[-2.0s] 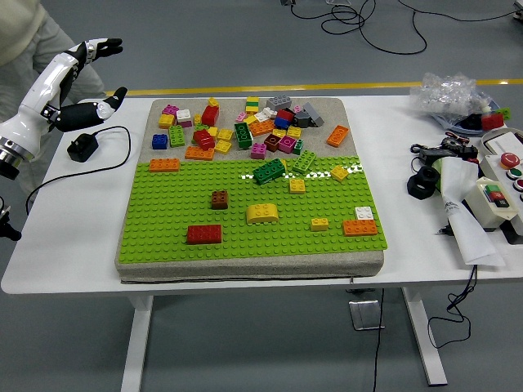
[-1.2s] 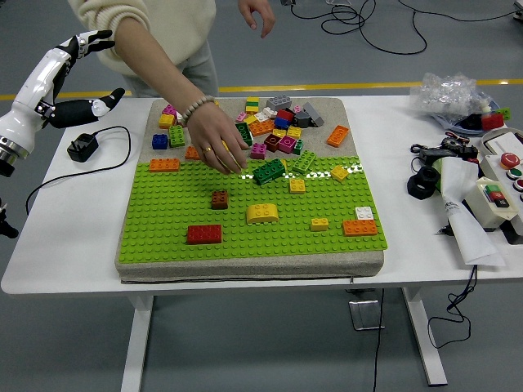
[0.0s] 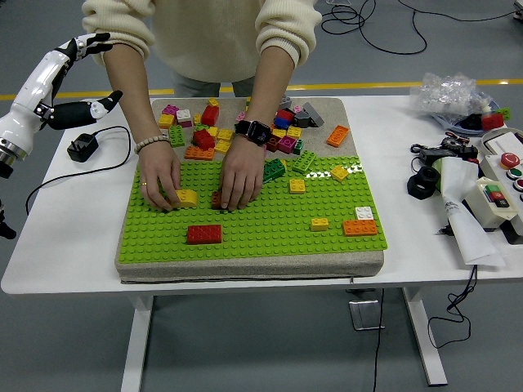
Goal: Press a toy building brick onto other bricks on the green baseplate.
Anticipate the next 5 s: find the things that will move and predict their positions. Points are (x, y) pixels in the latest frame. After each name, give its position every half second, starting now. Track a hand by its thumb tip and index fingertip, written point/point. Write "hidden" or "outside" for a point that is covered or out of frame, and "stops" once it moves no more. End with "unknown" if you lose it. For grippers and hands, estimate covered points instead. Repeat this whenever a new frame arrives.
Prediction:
white robot hand: (121, 92)/(111, 47) (121, 96)/(114, 55) (135, 119)/(131, 81) (161, 155)/(162, 122) (179, 181)/(180, 152) (185, 201)/(188, 174) (183, 209)/(188, 182) (182, 211)/(187, 185) (181, 211)/(186, 185) (181, 208)/(184, 190) (185, 203)/(186, 189)
human hand on the left: (178, 189)/(178, 205) (178, 190)/(177, 207) (152, 111)/(145, 119) (127, 57)/(120, 63) (108, 62)/(105, 67) (116, 64)/(113, 70) (158, 60)/(155, 66) (182, 59)/(179, 66) outside outside outside
human hand on the right: (221, 190)/(224, 207) (222, 191)/(223, 206) (238, 143)/(241, 156) outside outside outside outside outside outside outside outside

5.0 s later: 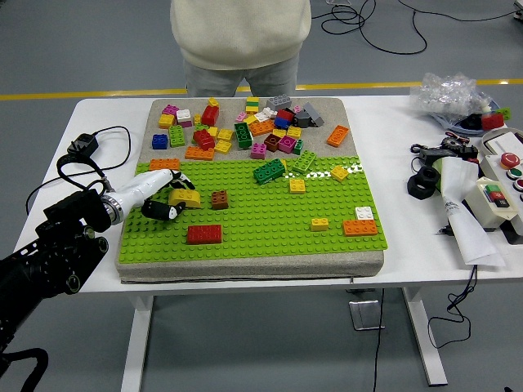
yellow curved brick: (185, 198) (184, 199) (183, 197) (181, 185) (190, 190) (203, 214) (206, 222) (205, 228) stops
white robot hand: (185, 203)/(186, 189) (184, 204)/(185, 190) (182, 202)/(184, 188) (180, 190)/(182, 175) (189, 196)/(192, 180) (202, 219)/(205, 203) (204, 228)/(207, 211) (204, 234)/(207, 217) stops

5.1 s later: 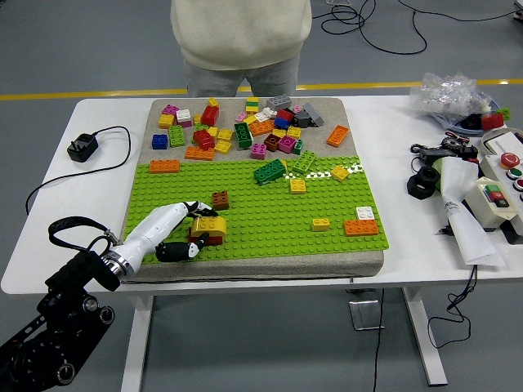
white robot hand: (208, 234)/(210, 216) (206, 233)/(208, 215) (204, 235)/(207, 218) (206, 236)/(208, 219) (203, 236)/(205, 219) (202, 237)/(204, 220) (202, 237)/(204, 220) (203, 248)/(203, 221) (205, 247)/(203, 222) (207, 244)/(205, 220) (209, 241)/(207, 216)

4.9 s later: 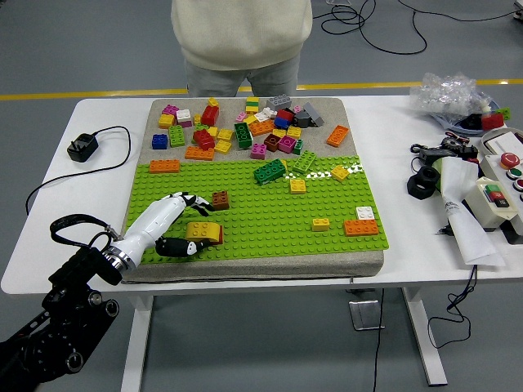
white robot hand: (209, 241)/(207, 216) (210, 241)/(208, 216) (207, 234)/(204, 209) (192, 234)/(190, 209) (182, 232)/(180, 207) (184, 232)/(182, 212) (186, 231)/(185, 212) (187, 231)/(186, 212) (183, 225)/(183, 206) (185, 223)/(185, 199) (205, 238)/(200, 208)

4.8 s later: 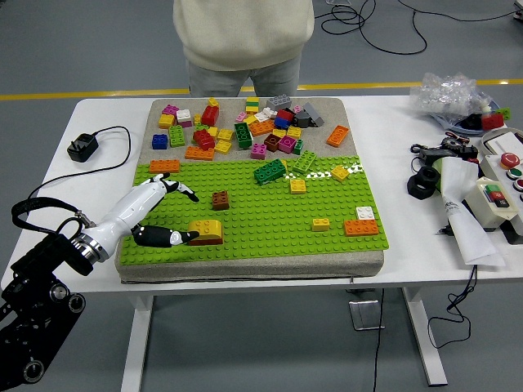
white robot hand: (199, 234)/(198, 202) (215, 245)/(204, 218) (215, 251)/(204, 225) (215, 251)/(204, 227) (216, 251)/(204, 228) (216, 253)/(206, 229) (217, 251)/(206, 229) (218, 251)/(207, 229) (220, 252)/(209, 229) (220, 245)/(209, 216) (220, 243)/(208, 212)

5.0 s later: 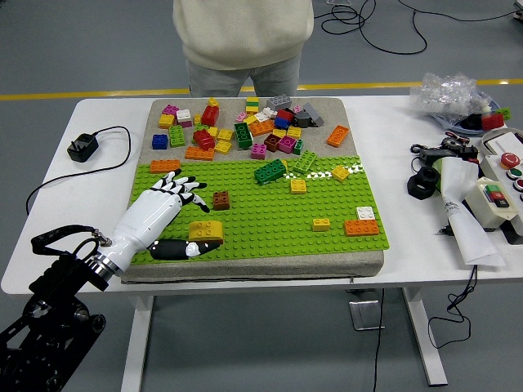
brown square brick: (221, 200) (221, 200) (221, 200) (221, 200) (221, 200) (221, 201) (222, 200) (222, 200) (222, 200) (222, 200) (204, 196)
white robot hand: (220, 243)/(208, 212) (218, 248)/(206, 218) (217, 252)/(205, 223) (218, 253)/(205, 226) (218, 252)/(205, 226) (219, 251)/(206, 227) (220, 251)/(208, 227) (220, 251)/(208, 227) (219, 250)/(207, 225) (215, 241)/(204, 215) (186, 197)/(172, 172)
human hand on the right: outside outside outside outside outside outside outside outside outside (271, 110)/(280, 126) (208, 176)/(211, 194)

